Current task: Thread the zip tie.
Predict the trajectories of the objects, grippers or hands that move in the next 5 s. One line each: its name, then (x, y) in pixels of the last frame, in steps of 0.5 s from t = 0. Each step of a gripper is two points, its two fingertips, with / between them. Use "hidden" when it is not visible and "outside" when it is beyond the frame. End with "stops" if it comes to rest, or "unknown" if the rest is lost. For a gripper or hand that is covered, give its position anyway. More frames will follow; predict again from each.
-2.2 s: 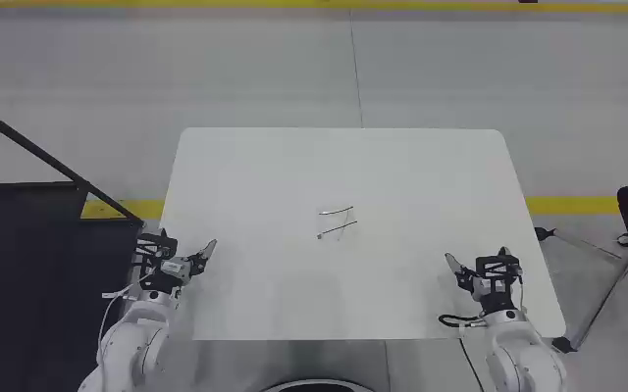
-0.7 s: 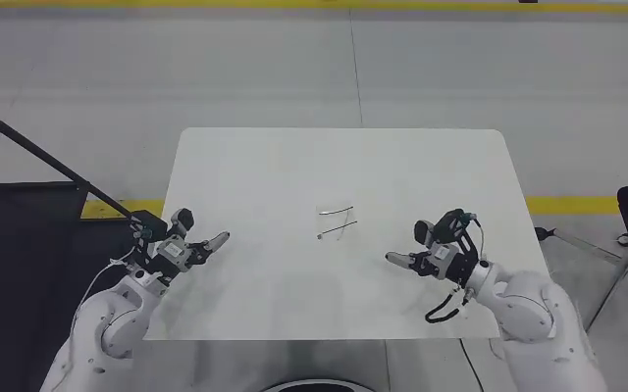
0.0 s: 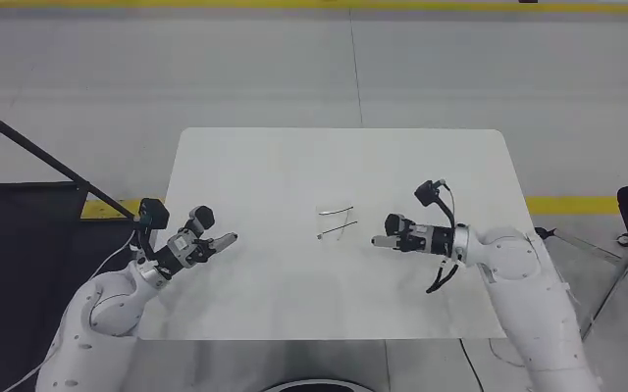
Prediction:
black zip tie: (339, 227) (339, 227) (339, 227) (339, 227) (339, 227) (339, 227) (343, 223) (349, 230) (346, 248) (341, 251) (336, 252)
robot's left gripper: (207, 209)/(236, 238) (206, 208)/(235, 238) (206, 208)/(235, 238) (206, 208)/(235, 238) (206, 208)/(235, 238) (206, 208)/(235, 238) (206, 208)/(235, 238) (211, 196)/(239, 242) (248, 198)/(266, 255) (277, 205)/(291, 269) (309, 229)/(313, 269)
robot's right gripper: (373, 241)/(387, 223) (361, 220)/(377, 216) (354, 218)/(366, 216) (353, 217)/(362, 216) (351, 218)/(359, 217) (353, 219)/(355, 219) (355, 215)/(356, 215) (364, 221)/(364, 220) (362, 243)/(362, 243) (351, 247)/(351, 247) (339, 245)/(339, 244)

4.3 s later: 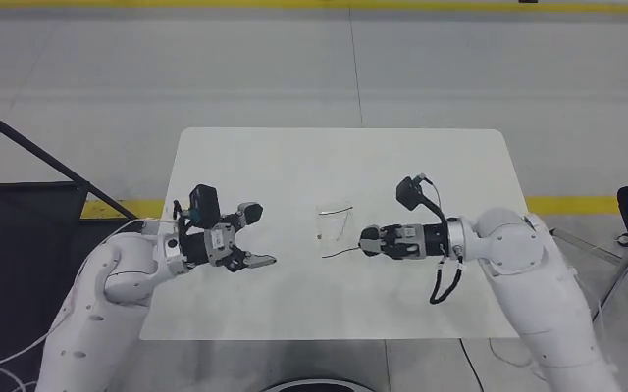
black zip tie: (343, 251) (338, 252) (332, 252) (327, 253) (321, 254) (316, 252) (310, 240) (312, 229) (319, 220) (326, 211) (329, 209)
robot's left gripper: (257, 203)/(274, 262) (299, 215)/(307, 274) (314, 240)/(316, 271) (318, 239)/(318, 267) (323, 241)/(324, 264) (326, 252)/(326, 252) (318, 236)/(318, 236) (320, 227)/(320, 227) (320, 203)/(320, 203) (332, 204)/(332, 204) (336, 204)/(336, 205)
robot's right gripper: (358, 243)/(358, 243) (341, 248)/(341, 248) (336, 245)/(336, 244) (332, 246)/(332, 246) (327, 247)/(327, 247) (326, 247)/(326, 247) (339, 251)/(346, 224) (344, 260)/(350, 223) (343, 266)/(347, 222) (327, 258)/(332, 218) (317, 241)/(321, 223)

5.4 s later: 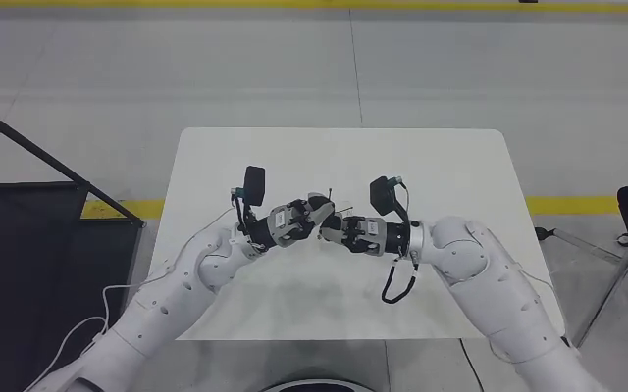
black zip tie: (328, 208) (328, 208) (327, 208) (326, 209) (321, 208) (310, 203) (299, 204) stops
robot's left gripper: (334, 202)/(334, 203) (333, 200)/(334, 203) (331, 193)/(335, 207) (332, 194)/(334, 203) (332, 197)/(332, 197) (321, 187)/(321, 187) (305, 189)/(306, 189) (300, 186)/(300, 186) stops
robot's right gripper: (319, 232)/(320, 226) (320, 229)/(320, 229) (320, 231)/(320, 231) (319, 232)/(319, 232) (318, 233)/(318, 233) (332, 232)/(339, 213) (343, 228)/(366, 203) (341, 217)/(379, 202) (347, 209)/(360, 205) (347, 206)/(355, 203) (348, 202)/(349, 201)

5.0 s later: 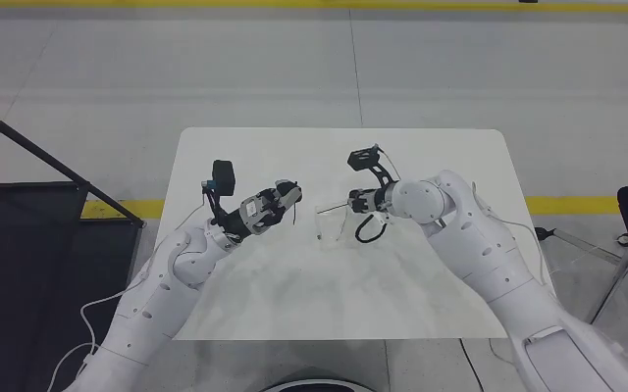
black zip tie: (295, 203) (299, 198) (308, 197) (313, 198) (317, 202) (320, 204) stops
black zip tie: (335, 208) (341, 198) (358, 223) (359, 236) (353, 226) (349, 216) (349, 208) (349, 205) stops
robot's left gripper: (300, 186)/(300, 186) (304, 181)/(304, 182) (313, 180)/(314, 181) (317, 183)/(318, 183) (322, 184)/(322, 184) (325, 188)/(325, 189) stops
robot's right gripper: (348, 202)/(349, 201) (355, 195)/(355, 195) (377, 223)/(378, 223) (378, 236)/(379, 236) (371, 225)/(371, 225) (367, 217)/(368, 217) (368, 208)/(368, 208) (370, 207)/(370, 207) stops

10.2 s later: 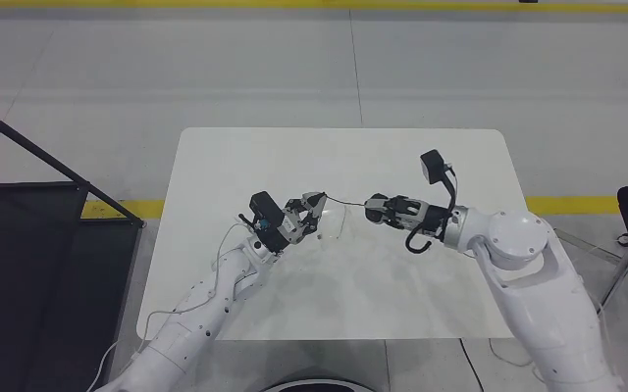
black zip tie: (345, 203) (345, 199) (346, 188) (343, 186) (341, 192) (339, 201) (340, 201) (345, 199) (350, 200) stops
robot's right gripper: (365, 203)/(365, 203) (365, 198)/(365, 198) (363, 187)/(363, 188) (362, 188)/(362, 189) (358, 198)/(358, 198) (356, 205)/(356, 206) (356, 204)/(356, 204) (366, 201)/(366, 201) (370, 203)/(370, 203) (373, 208)/(373, 208) (367, 207)/(367, 207)

